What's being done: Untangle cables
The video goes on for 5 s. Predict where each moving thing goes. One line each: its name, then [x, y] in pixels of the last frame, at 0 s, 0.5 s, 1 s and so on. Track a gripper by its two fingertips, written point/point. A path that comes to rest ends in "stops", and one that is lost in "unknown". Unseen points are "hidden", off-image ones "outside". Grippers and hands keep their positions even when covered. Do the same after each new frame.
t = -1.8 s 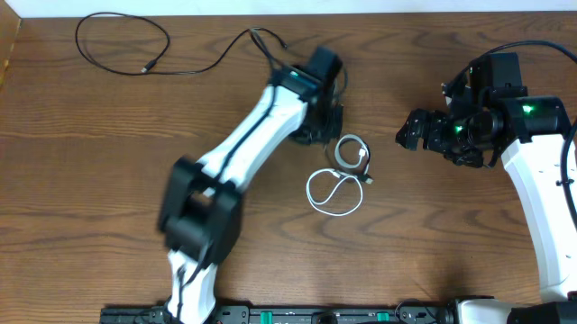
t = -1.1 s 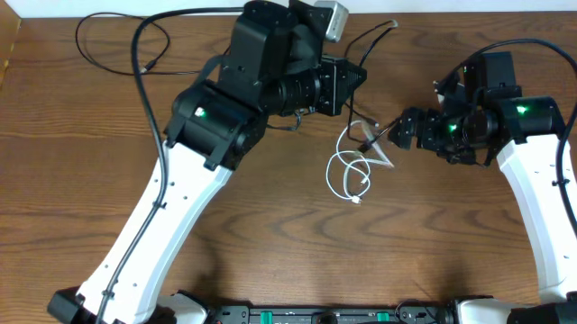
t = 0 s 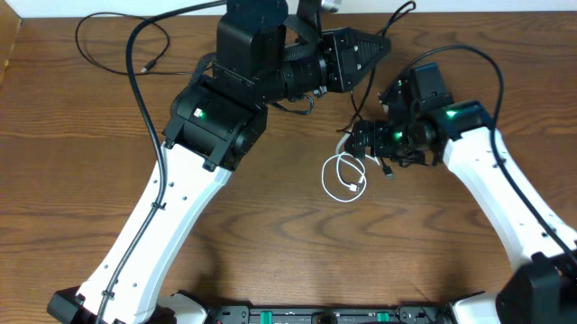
short black USB cable: [368, 95] [340, 99] [312, 103] [284, 108] [252, 122] [267, 130] [278, 156] [304, 179] [328, 184] [323, 184] [331, 183]
white USB cable: [348, 171] [354, 172] [360, 173] [366, 175] stops
robot's left gripper: [386, 44]/[388, 44] [356, 26]/[358, 26] [278, 37]/[279, 36] [246, 53]/[248, 52] [240, 74]/[242, 74] [265, 91]/[267, 91] [282, 116]/[283, 117] [319, 139]/[320, 140] [329, 149]/[330, 149] stops
robot's right gripper: [347, 146]/[387, 151] [368, 152]/[411, 159] [382, 152]/[425, 161] [377, 149]/[419, 161] [341, 158]/[369, 155] [332, 153]/[339, 146] [344, 150]/[365, 123] [348, 156]/[370, 119] [351, 138]/[362, 122] [352, 136]/[363, 121] [354, 132]/[359, 125]

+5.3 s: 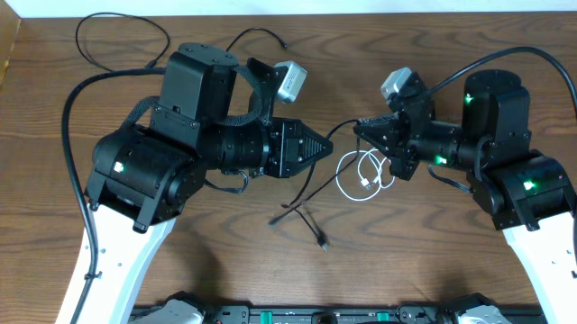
short black USB cable: [320, 180] [329, 184] [329, 178] [345, 176] [338, 178] [335, 178] [334, 177] [331, 177] [327, 178] [326, 188] [310, 207]
robot's left gripper: [329, 147]/[331, 148] [324, 145]/[334, 147] [302, 131]/[329, 135] [283, 107]/[319, 116] [284, 106]/[321, 110] [283, 117]/[327, 96] [291, 131]/[322, 88] [305, 138]/[322, 92] [312, 131]/[326, 85] [310, 133]/[324, 87] [279, 141]/[292, 102]
robot's right gripper: [356, 128]/[356, 128] [352, 124]/[352, 124] [350, 127]/[350, 127] [347, 130]/[347, 130] [344, 133]/[344, 133] [343, 133]/[343, 133] [343, 131]/[343, 131] [342, 125]/[342, 125] [334, 126]/[334, 126] [328, 122]/[328, 122] [336, 125]/[344, 118]

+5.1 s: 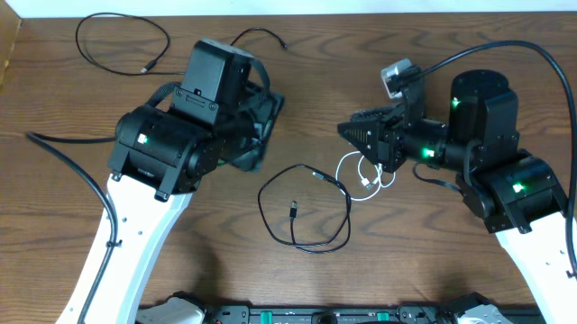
robot's left gripper: [262, 143]/[277, 104] [203, 158]/[233, 132] [209, 150]/[255, 142] [232, 179]/[273, 178] [240, 194]/[270, 193] [244, 195]/[272, 197] [253, 195]/[275, 196] [255, 190]/[263, 190] [256, 197]/[258, 197] [263, 160]/[266, 160] [222, 175]/[259, 164]
robot's right gripper: [340, 128]/[351, 121] [330, 137]/[359, 130] [332, 148]/[367, 144] [359, 131]/[395, 134] [359, 134]/[396, 137] [359, 134]/[396, 137] [359, 137]/[396, 140] [359, 137]/[396, 140] [359, 137]/[396, 140] [357, 137]/[394, 140] [340, 153]/[375, 150]

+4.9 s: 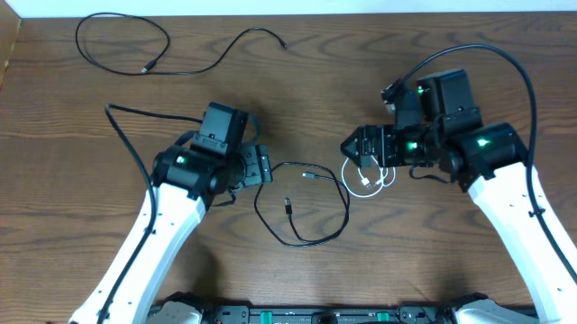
short black USB cable: [303, 204] [303, 204] [303, 204] [299, 207] [296, 207] [301, 196] [298, 202] [298, 202] [298, 202] [294, 202] [281, 201]
robot's left gripper: [228, 173]/[265, 165] [200, 183]/[233, 163] [199, 185]/[233, 164] [199, 185]/[233, 165] [203, 186]/[236, 165] [215, 185]/[249, 166] [249, 179]/[281, 173] stops
robot's right gripper: [342, 148]/[381, 145] [328, 189]/[348, 185] [334, 210]/[353, 208] [339, 204]/[339, 204] [326, 177]/[326, 177] [319, 157]/[319, 157] [336, 130]/[337, 130] [338, 190]/[358, 190] [333, 203]/[351, 202] [327, 193]/[334, 192] [316, 196]/[316, 196]

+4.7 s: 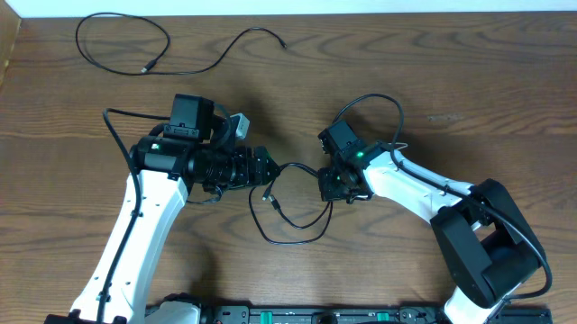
short black USB cable: [293, 202] [273, 200] [274, 197] [275, 195] [275, 195] [275, 195] [275, 195] [275, 195] [276, 196] [281, 193] [268, 154]
robot's left gripper: [246, 178]/[278, 172] [246, 179]/[278, 172] [245, 184]/[277, 177] [261, 193]/[294, 190] [287, 203]/[311, 203] [292, 203]/[307, 203] [291, 200]/[310, 199] [296, 198]/[306, 198] [300, 198]/[302, 198] [307, 186]/[308, 186] [256, 114]/[256, 113]
robot's right gripper: [330, 191]/[330, 191] [303, 180]/[303, 180] [295, 164]/[295, 164] [291, 158]/[291, 158] [290, 155]/[290, 155] [290, 155]/[290, 155] [289, 153]/[289, 153] [289, 153]/[289, 153] [289, 153]/[289, 153] [309, 133]/[320, 152] [312, 161]/[324, 164]

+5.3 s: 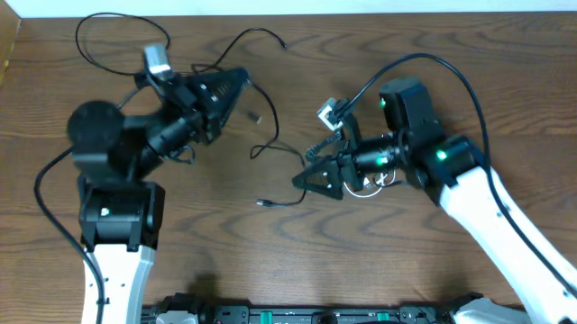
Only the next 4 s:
short black USB cable: [260, 131] [257, 119] [256, 118] [255, 119] [255, 121] [272, 164] [285, 169] [298, 165] [311, 161]
robot's left gripper: [245, 72]/[245, 71] [226, 51]/[225, 50] [217, 46]/[215, 44] [216, 45]/[214, 44] [216, 45]/[214, 44] [233, 69]/[222, 54] [247, 86]/[247, 72] [262, 121]/[270, 122] [232, 157]/[248, 153]
robot's right gripper: [295, 180]/[306, 157] [273, 164]/[288, 134] [266, 154]/[279, 137] [257, 148]/[266, 136] [260, 141]/[260, 141] [259, 146]/[259, 146] [284, 130]/[284, 130] [300, 111]/[300, 111] [309, 117]/[309, 117]

